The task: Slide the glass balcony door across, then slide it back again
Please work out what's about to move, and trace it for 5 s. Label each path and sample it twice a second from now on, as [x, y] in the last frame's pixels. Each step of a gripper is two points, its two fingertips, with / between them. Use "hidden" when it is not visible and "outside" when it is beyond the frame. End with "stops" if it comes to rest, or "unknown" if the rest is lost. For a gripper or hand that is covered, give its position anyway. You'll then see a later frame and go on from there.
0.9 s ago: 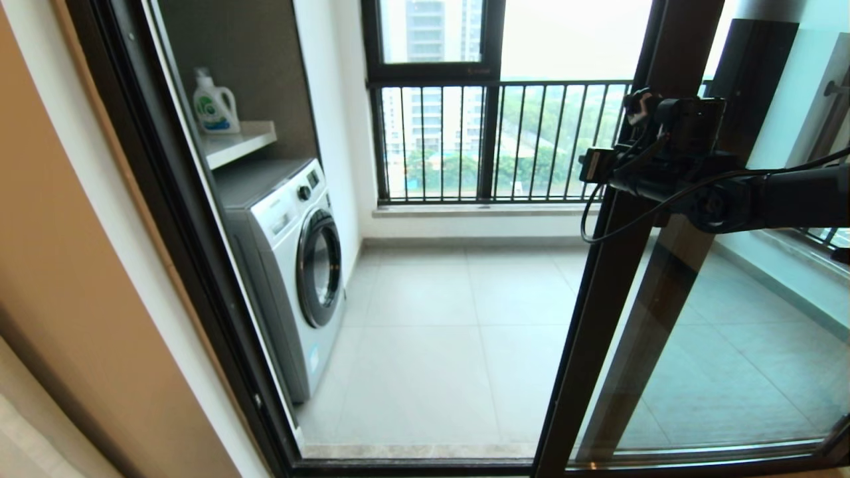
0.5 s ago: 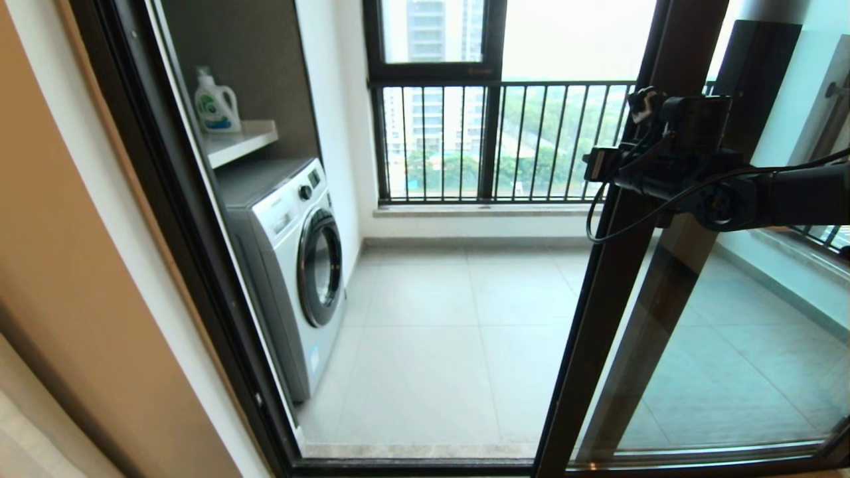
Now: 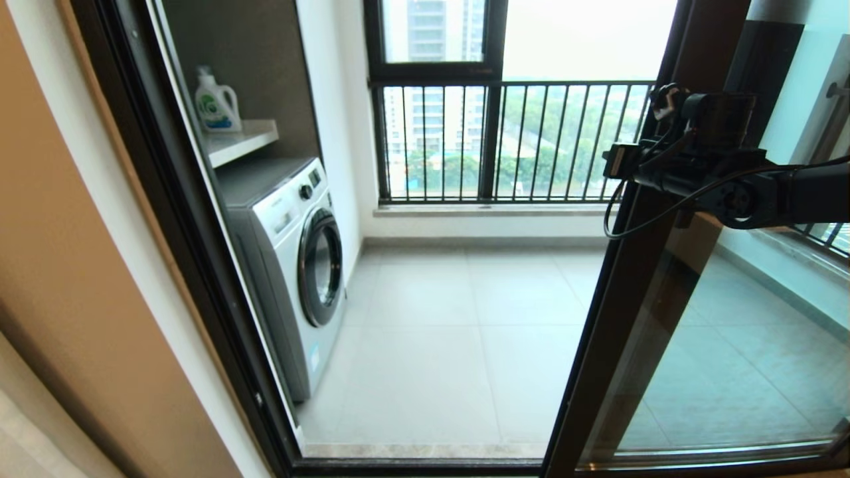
dark-framed sliding glass door: [730, 255] [744, 260] [750, 262] [755, 265] [757, 266] stops
black robot gripper: [648, 170]/[691, 170] [676, 172]/[721, 174] [696, 169]/[738, 172] [716, 165]/[755, 170] [727, 164]/[764, 169] stops

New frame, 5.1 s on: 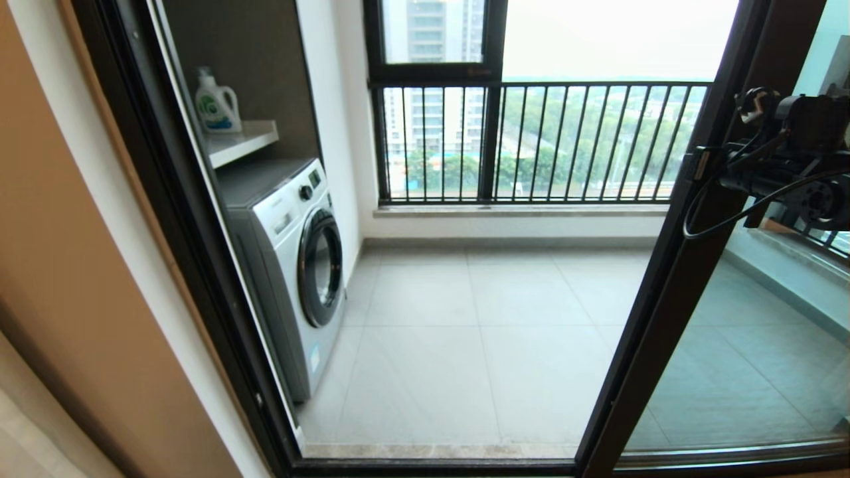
black robot gripper: [729, 169]/[769, 173] [743, 170]/[779, 174] [746, 171]/[782, 175] [746, 174]/[782, 177] [724, 172]/[767, 175] [736, 168]/[775, 173] [758, 167]/[798, 175] outside outside outside outside

